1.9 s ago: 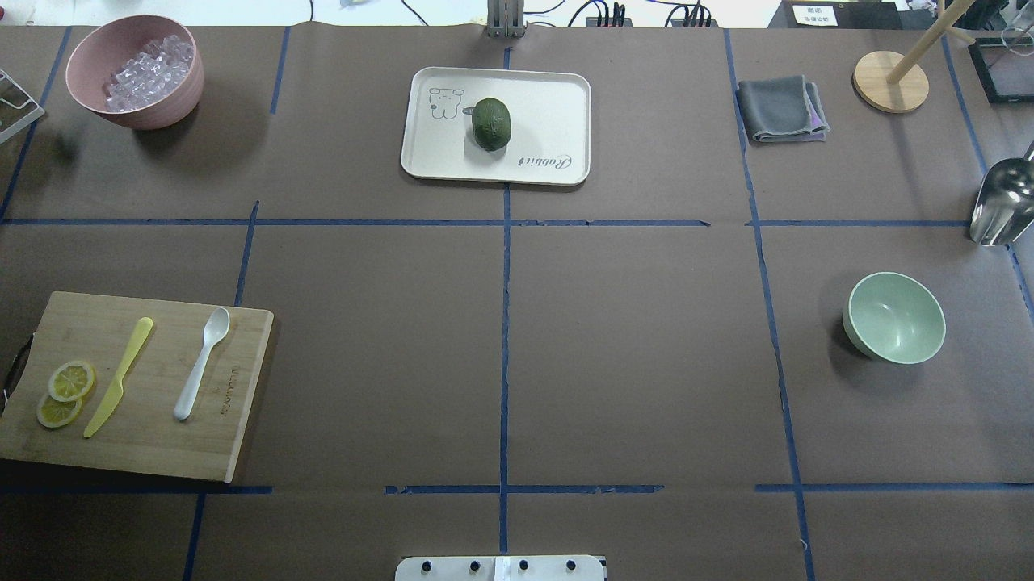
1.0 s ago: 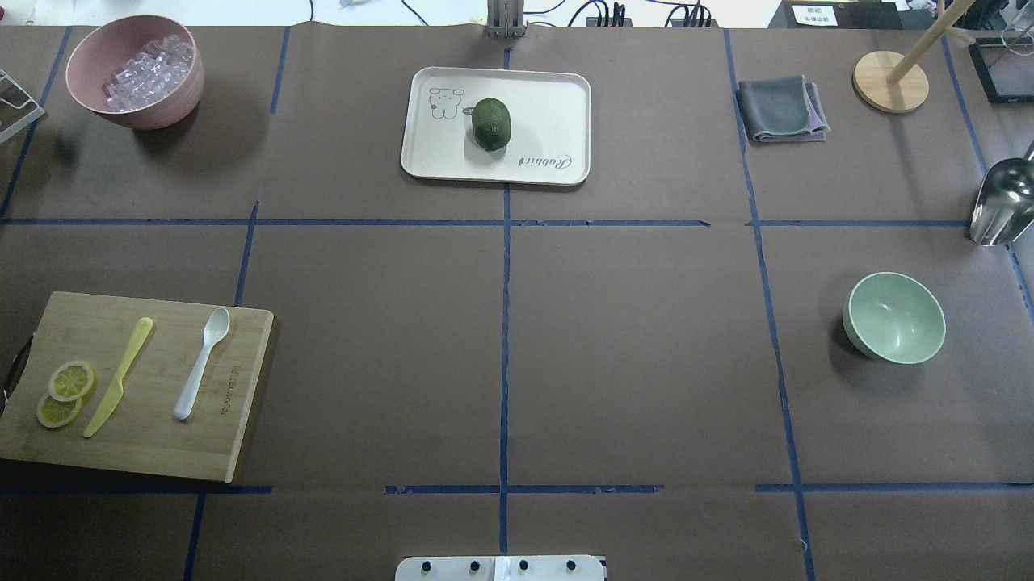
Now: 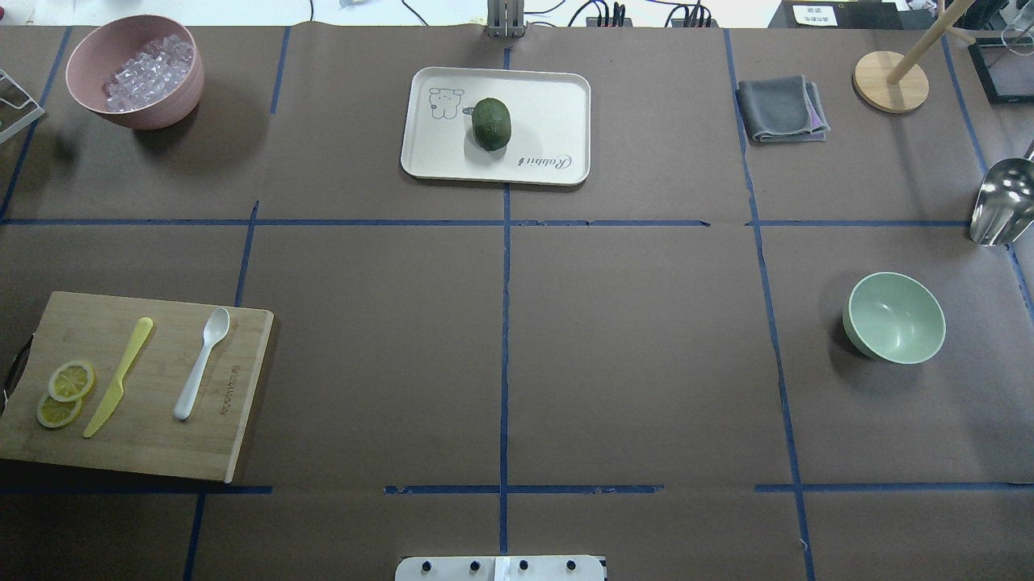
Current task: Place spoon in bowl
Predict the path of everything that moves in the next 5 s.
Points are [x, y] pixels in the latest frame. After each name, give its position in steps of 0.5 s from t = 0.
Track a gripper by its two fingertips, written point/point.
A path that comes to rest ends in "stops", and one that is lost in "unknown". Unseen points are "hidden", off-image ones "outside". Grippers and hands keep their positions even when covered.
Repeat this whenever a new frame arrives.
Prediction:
green bowl: [893, 318] [893, 318] [893, 318] [893, 318] [893, 318] [869, 304] [824, 278] [704, 250] [576, 275] [512, 294] [503, 299]
robot's right gripper: outside [1009, 245]/outside [921, 288]/[980, 293] [912, 311]/[968, 315] [911, 311]/[954, 313] [918, 309]/[920, 309] [878, 290]/[881, 290] [752, 252]/[755, 253] [615, 287]/[618, 288] [546, 303]/[549, 304] [527, 317]/[530, 318]

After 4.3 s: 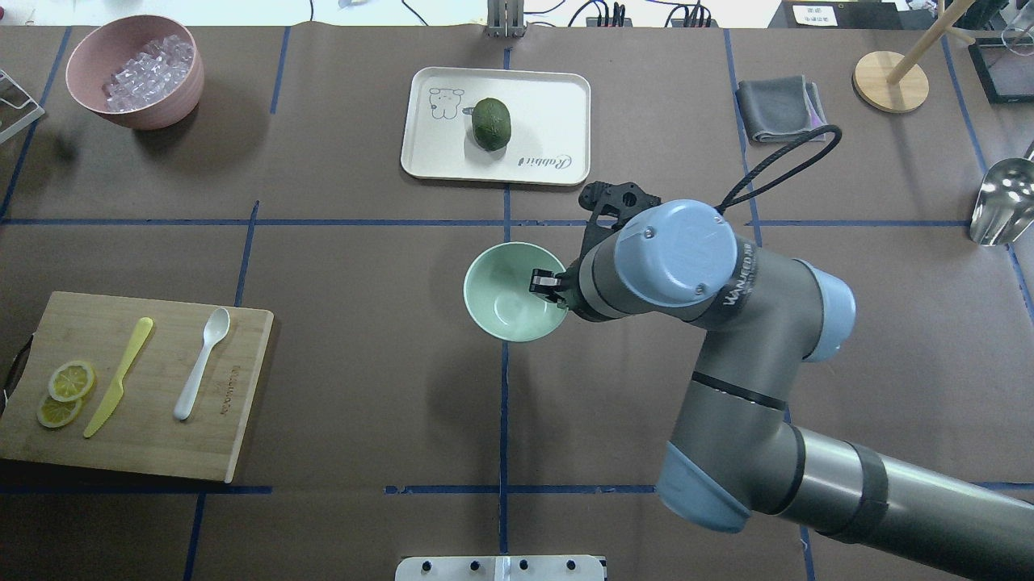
green bowl: [515, 292] [506, 297] [497, 302] [494, 306] [497, 309] stops
robot's left gripper: outside outside outside outside outside outside outside [63, 287]/[129, 284] [148, 323]/[210, 322] [166, 341]/[227, 342] [171, 349]/[228, 350]
robot's right gripper: [567, 300]/[570, 301] [529, 313]/[532, 314] [531, 315]/[534, 316] [543, 314]/[547, 315] [520, 303]/[567, 316] [534, 286]/[595, 304] [580, 253]/[647, 263] [667, 207]/[736, 204] [760, 193]/[829, 183] [789, 191]/[859, 181] [796, 184]/[867, 174]

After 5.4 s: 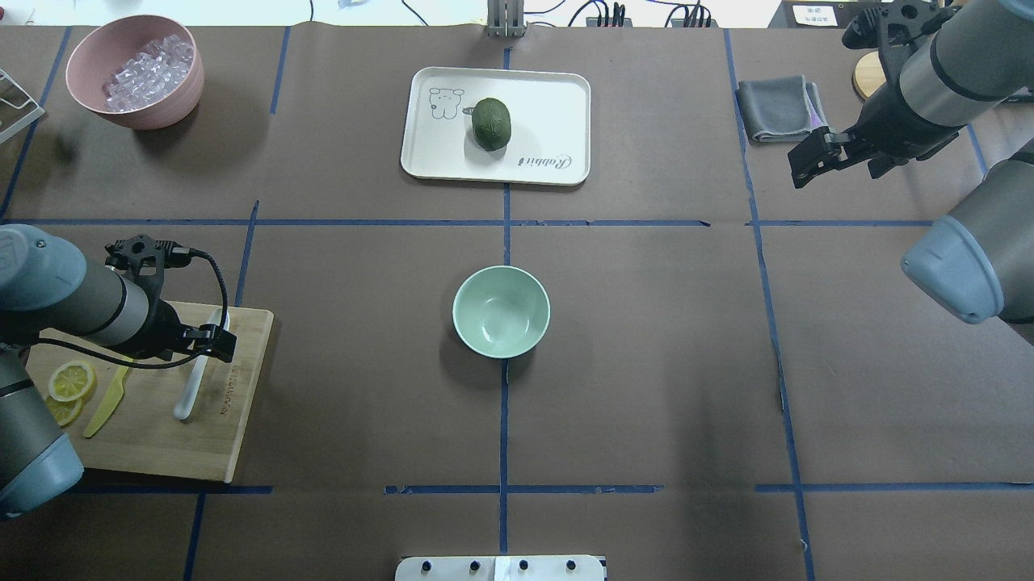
white spoon: [202, 361] [201, 361] [197, 361] [196, 360] [224, 350] [406, 315] [450, 318] [494, 321] [501, 333] stops
robot's left gripper: [174, 353]/[229, 355] [187, 356]/[220, 357] [198, 358]/[208, 359] [191, 355]/[201, 355] [220, 342]/[230, 342] [395, 309]/[405, 307] [497, 301]/[507, 299] [497, 304]/[507, 302] [476, 307]/[522, 297] [438, 300]/[504, 289] [232, 253]/[302, 259]
robot's right gripper: [797, 182]/[868, 172] [799, 180]/[870, 170] [800, 179]/[871, 170] [802, 178]/[873, 171] [845, 182]/[914, 171] [979, 198]/outside [1032, 222]/outside [1032, 218]/outside [1032, 216]/outside [1032, 219]/outside outside

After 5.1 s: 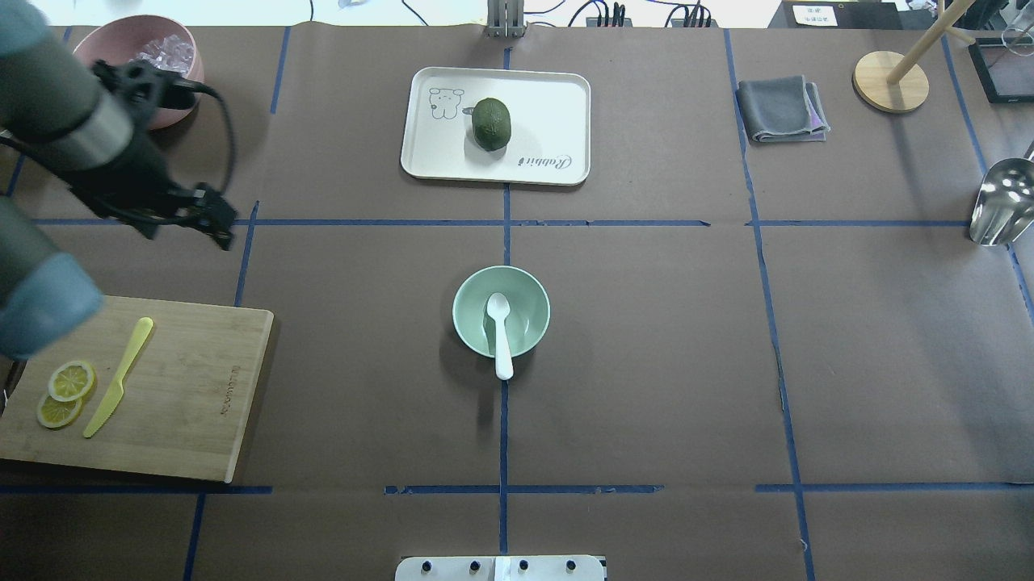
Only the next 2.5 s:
robot's left gripper: [166, 235]/[235, 245] outside/[11, 210] outside outside outside outside

